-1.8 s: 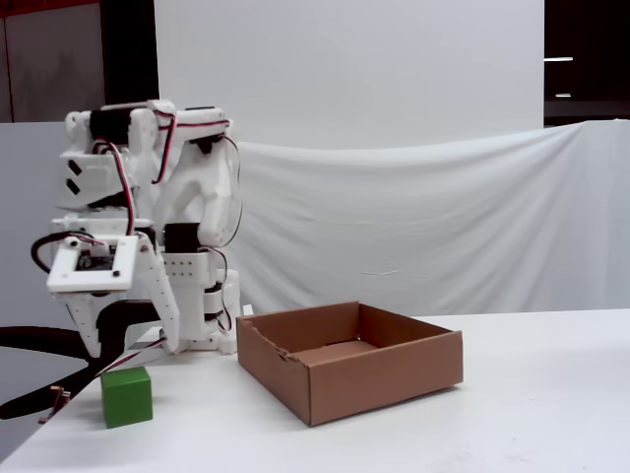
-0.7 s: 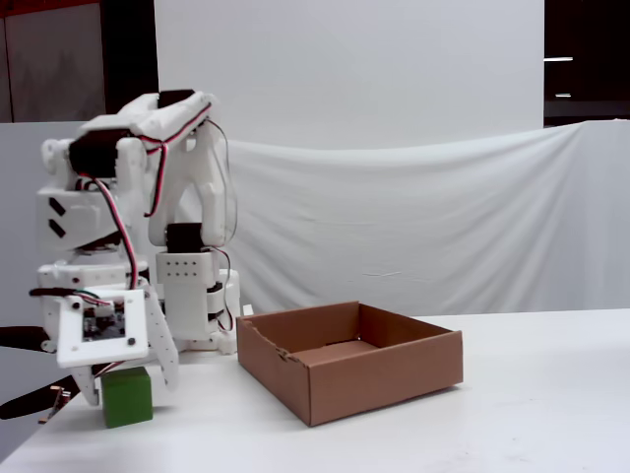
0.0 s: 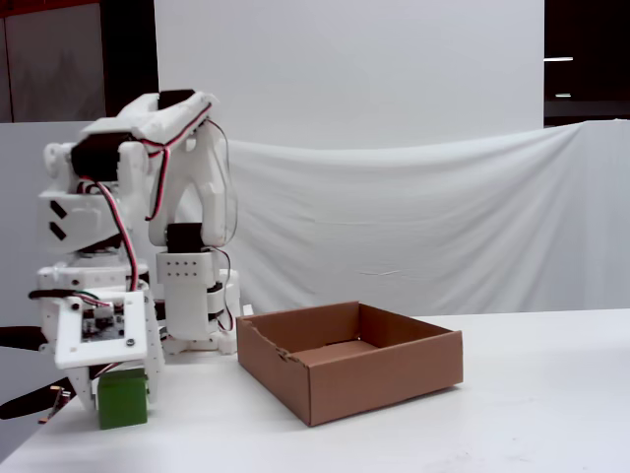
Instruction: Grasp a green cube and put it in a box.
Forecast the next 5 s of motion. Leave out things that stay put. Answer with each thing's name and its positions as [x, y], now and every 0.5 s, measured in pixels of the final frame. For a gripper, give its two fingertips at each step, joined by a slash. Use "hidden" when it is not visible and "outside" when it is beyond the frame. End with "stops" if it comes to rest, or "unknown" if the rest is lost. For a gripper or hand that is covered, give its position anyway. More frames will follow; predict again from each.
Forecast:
green cube: [123, 398] [138, 366] [169, 326] [253, 270] [304, 291] [312, 329] [315, 343] [317, 356] stops
gripper: [91, 434]/[81, 444] [93, 432]/[87, 438] [149, 344]/[147, 346] [249, 277]/[253, 275] [301, 310]/[307, 310] [311, 351]/[318, 352] [317, 369]/[324, 370] [318, 378]/[324, 380] [318, 380]/[325, 382] [313, 376]/[326, 380] [213, 345]/[205, 346]

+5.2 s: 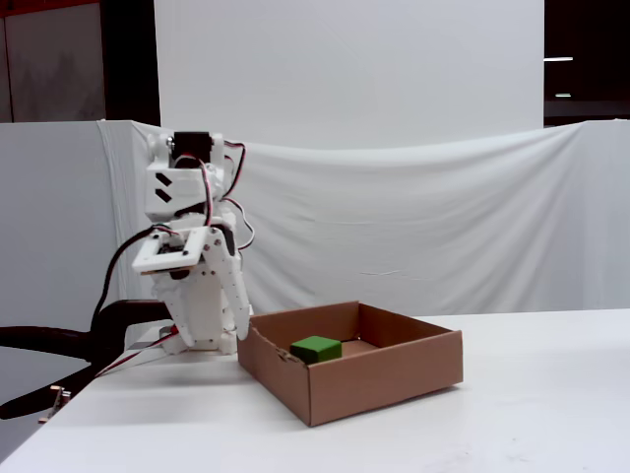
gripper: [196, 349]/[183, 351] [174, 374]/[155, 375] [168, 375]/[148, 376] [163, 375]/[143, 376] [169, 375]/[149, 376] stops

